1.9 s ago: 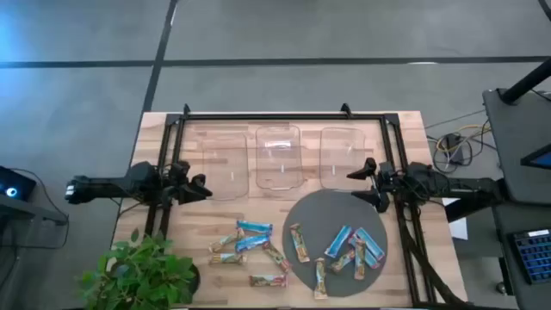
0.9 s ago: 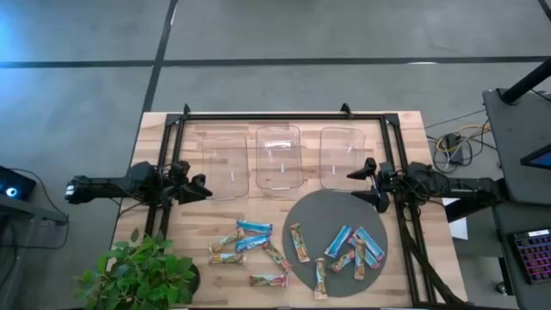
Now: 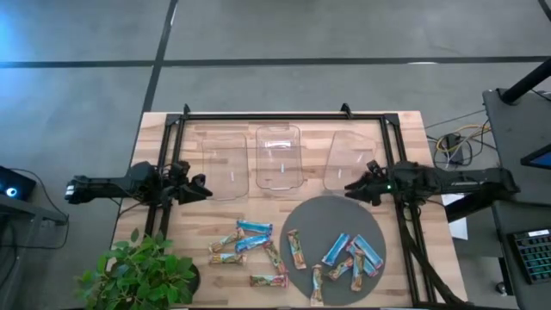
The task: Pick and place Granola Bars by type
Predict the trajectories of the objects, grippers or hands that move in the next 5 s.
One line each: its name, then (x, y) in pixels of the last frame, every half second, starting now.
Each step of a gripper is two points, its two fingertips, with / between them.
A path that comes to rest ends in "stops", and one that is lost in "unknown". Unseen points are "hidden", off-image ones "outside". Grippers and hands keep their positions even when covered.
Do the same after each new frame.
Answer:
blue and pink granola bar: (368, 251) (368, 251) (368, 251) (368, 251) (368, 251) (366, 249) (359, 237) (357, 192) (353, 170) stops
robot's right gripper: (344, 194)/(344, 188) (353, 182)/(365, 173) (363, 233)/(377, 222) (368, 255)/(382, 241) (364, 255)/(377, 244) (366, 250)/(375, 242) (363, 247)/(366, 245) (351, 177)/(353, 178) (347, 161)/(358, 162) (363, 232)/(372, 221) (369, 281)/(378, 269)

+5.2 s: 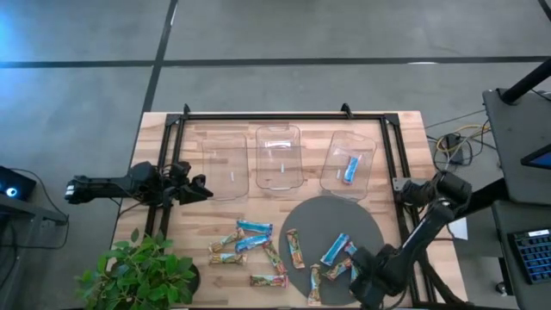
blue and pink granola bar: (361, 260) (357, 254) (354, 248) (354, 212) (345, 163) (337, 163) stops
green and pink granola bar: (339, 269) (338, 265) (338, 262) (337, 261) (337, 261) (337, 261) (337, 261) (337, 261) (337, 262) (338, 251) (345, 226)
robot's right gripper: (366, 280)/(376, 269) (361, 275)/(372, 265) (363, 256)/(369, 251) (348, 212)/(350, 212) (346, 167)/(354, 169) (320, 210)/(330, 202) (346, 265)/(349, 250) (343, 266)/(342, 250) (344, 263)/(341, 248) (344, 265)/(343, 255) (344, 239)/(345, 235)

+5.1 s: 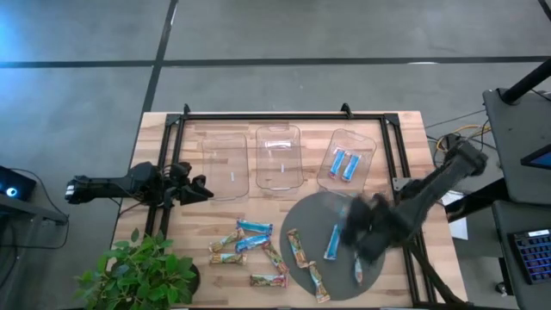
green and pink granola bar: (346, 220) (344, 164) (338, 168) stops
green and pink granola bar: (275, 257) (275, 257) (275, 257) (275, 257) (275, 257) (275, 257) (276, 257) (277, 256) (278, 250) (292, 220) (337, 156)
robot's right gripper: (346, 213)/(349, 211) (350, 165)/(356, 168) (320, 205)/(326, 199) (310, 243)/(313, 233) (281, 246)/(283, 236) (271, 253)/(277, 242) (271, 258)/(280, 243) (274, 254)/(281, 242) (270, 248)/(273, 242) (306, 183)/(310, 182) (341, 156)/(346, 157)

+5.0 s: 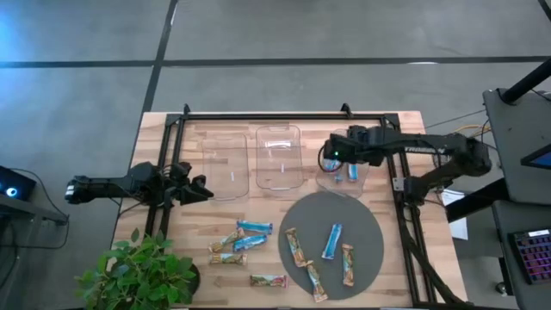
green and pink granola bar: (268, 281) (268, 281) (268, 281) (268, 281) (268, 271) (281, 234) (309, 192) (338, 170) (337, 173) stops
robot's left gripper: (212, 196)/(207, 199) (212, 196)/(207, 199) (212, 196)/(207, 199) (212, 196)/(207, 199) (212, 196)/(207, 199) (212, 196)/(207, 199) (213, 196)/(208, 199) (215, 197)/(211, 199) (215, 197)/(211, 200) (216, 181)/(213, 184) (209, 161)/(205, 161)
robot's right gripper: (341, 156)/(346, 157) (316, 177)/(327, 171) (293, 265)/(296, 249) (272, 291)/(270, 273) (273, 283)/(272, 268) (264, 248)/(265, 244) (317, 166)/(321, 165) (336, 171)/(342, 173) (310, 205)/(317, 192) (293, 228)/(302, 217) (293, 229)/(300, 218)

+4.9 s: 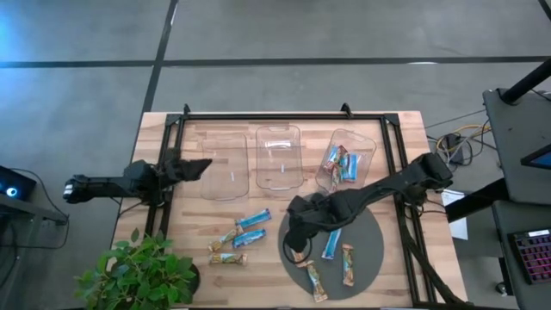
green and gold granola bar: (226, 239) (226, 239) (226, 239) (226, 239) (226, 239) (226, 239) (226, 235) (224, 204) (226, 166) (233, 167) (231, 169)
robot's left gripper: (211, 160)/(208, 160) (203, 151)/(197, 151) (228, 182)/(230, 188) (229, 226)/(231, 234) (231, 232)/(234, 242) (231, 235)/(235, 246) (230, 240)/(231, 244) (224, 185)/(226, 186) (232, 157)/(235, 157) (226, 178)/(229, 185) (232, 247)/(231, 257)
robot's right gripper: (290, 230)/(298, 219) (300, 217)/(306, 205) (305, 192)/(308, 180) (311, 190)/(313, 177) (312, 191)/(314, 178) (309, 178)/(313, 166) (314, 163)/(321, 151) (314, 162)/(321, 150) (315, 162)/(323, 151) (319, 164)/(326, 153) (323, 168)/(329, 156)

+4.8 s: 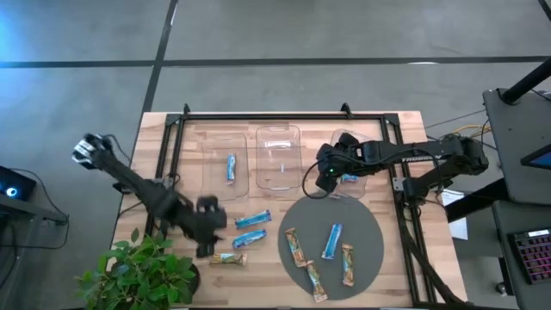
green and gold granola bar: (228, 258) (228, 258) (225, 223) (221, 187) (224, 169) (232, 174) stops
robot's left gripper: (227, 230)/(226, 240) (230, 259)/(229, 269) (227, 259)/(226, 267) (229, 221)/(230, 223) (237, 167)/(239, 167) (233, 198)/(233, 208) (257, 225)/(256, 235) (288, 221)/(282, 229) (307, 249)/(299, 254) (308, 250)/(300, 255) (311, 242)/(303, 247)
robot's right gripper: (321, 166)/(328, 155) (324, 170)/(330, 158) (324, 170)/(330, 159) (324, 168)/(330, 157) (324, 167)/(331, 156) (328, 169)/(334, 158) (331, 193)/(335, 181) (334, 186)/(338, 172) (353, 176)/(358, 163) (351, 185)/(355, 172) (349, 188)/(354, 174)

